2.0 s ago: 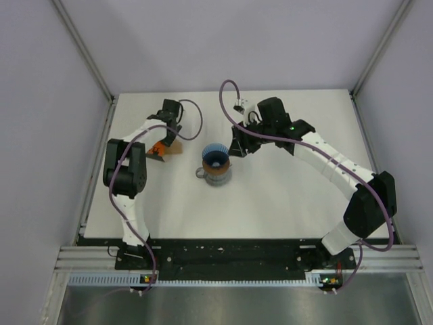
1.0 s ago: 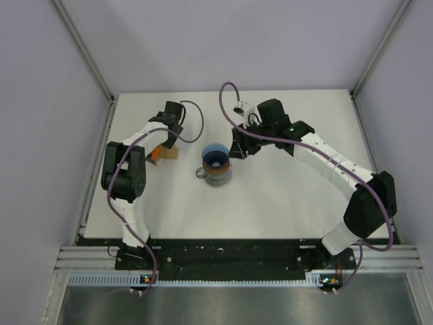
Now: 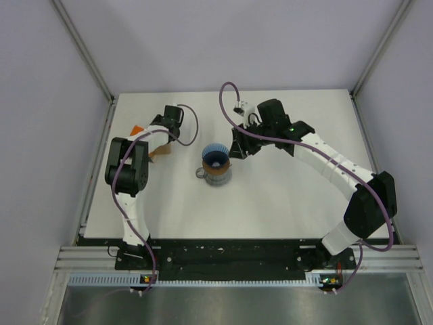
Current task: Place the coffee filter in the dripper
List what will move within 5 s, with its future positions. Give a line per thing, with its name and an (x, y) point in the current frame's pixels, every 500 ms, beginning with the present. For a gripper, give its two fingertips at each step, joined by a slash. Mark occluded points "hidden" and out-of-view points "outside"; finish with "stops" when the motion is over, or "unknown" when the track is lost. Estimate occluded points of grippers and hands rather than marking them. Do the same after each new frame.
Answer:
orange coffee filter pack: (149, 144) (159, 138) (173, 137) (182, 149) (183, 151) (184, 154) (184, 156) (181, 155) (174, 153) (168, 162) (165, 170)
brown paper coffee filter: hidden hidden hidden hidden hidden (194, 164) (195, 164) (191, 159) (182, 155) (176, 160) (177, 158)
robot's left gripper: (142, 135)/(147, 139) (147, 134)/(147, 134) (168, 129)/(168, 129) (179, 139)/(179, 139) (182, 140)/(182, 140) (184, 140)/(184, 140) (185, 141)/(185, 141) (183, 140)/(183, 140) (174, 142)/(174, 142) (166, 140)/(172, 143) (158, 138)/(165, 141)
robot's right gripper: (229, 155)/(236, 150) (230, 155)/(237, 150) (213, 127)/(219, 120) (191, 137)/(192, 127) (195, 139)/(195, 133) (194, 157)/(193, 146) (190, 157)/(190, 147) (187, 159)/(187, 157) (185, 150)/(185, 150) (181, 156)/(181, 156) (179, 151)/(178, 150)

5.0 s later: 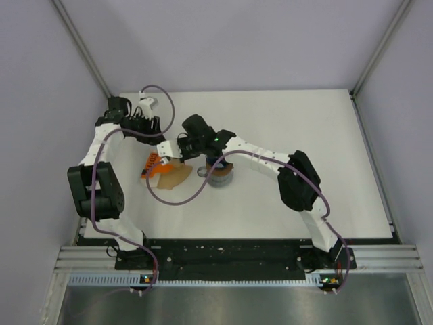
brown paper coffee filter: (177, 158) (187, 141) (195, 138) (200, 137) (206, 142) (214, 149) (217, 153) (216, 153) (215, 152) (222, 164) (221, 163)
robot's left gripper: (157, 138)/(165, 141) (158, 113)/(172, 120) (183, 121)/(193, 130) (189, 133)/(192, 136) (207, 135)/(207, 135) (216, 144)/(216, 144) (217, 147)/(217, 147) (208, 144)/(216, 149) (199, 140)/(211, 146) (181, 126)/(192, 125) (180, 142)/(188, 137)
robot's right gripper: (179, 151)/(179, 150) (189, 136)/(188, 136) (194, 143)/(194, 142) (198, 143)/(198, 142) (213, 159)/(212, 150) (220, 149)/(221, 146) (222, 145)/(222, 145) (221, 155)/(221, 155) (215, 150)/(215, 149) (223, 170)/(223, 169) (219, 167)/(219, 166)

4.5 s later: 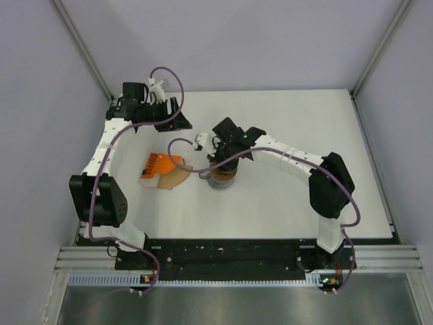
robot's left gripper: (181, 128)/(191, 126) (180, 144)/(188, 139) (189, 162)/(195, 156) (200, 164)/(205, 159) (203, 163)/(206, 159) (202, 162)/(205, 158) (201, 160)/(205, 157) (200, 159)/(206, 155) (195, 158)/(204, 151) (193, 156)/(202, 150) (196, 160)/(204, 154)
robot's right gripper: (222, 169)/(222, 168) (219, 167)/(219, 167) (219, 168)/(219, 168) (217, 168)/(217, 167) (218, 167)/(219, 167) (217, 165)/(218, 165) (219, 156)/(220, 156) (221, 151)/(221, 150) (219, 160)/(219, 159) (217, 167)/(218, 166) (217, 167)/(218, 166)

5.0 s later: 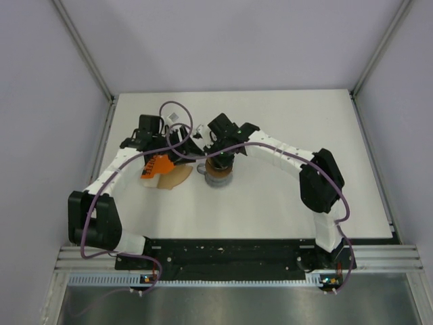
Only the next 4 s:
robot's left gripper: (196, 160)/(204, 154) (200, 162)/(207, 157) (199, 162)/(206, 158) (198, 159)/(207, 155) (193, 156)/(205, 152) (186, 136)/(200, 136) (185, 137)/(197, 147) (186, 142)/(197, 155) (186, 142)/(197, 155)
robot's right gripper: (217, 167)/(218, 166) (217, 166)/(217, 166) (215, 161)/(216, 161) (221, 149)/(221, 148) (221, 147)/(221, 147) (223, 143)/(233, 129) (235, 164)/(247, 146) (237, 173)/(250, 155) (238, 173)/(250, 155)

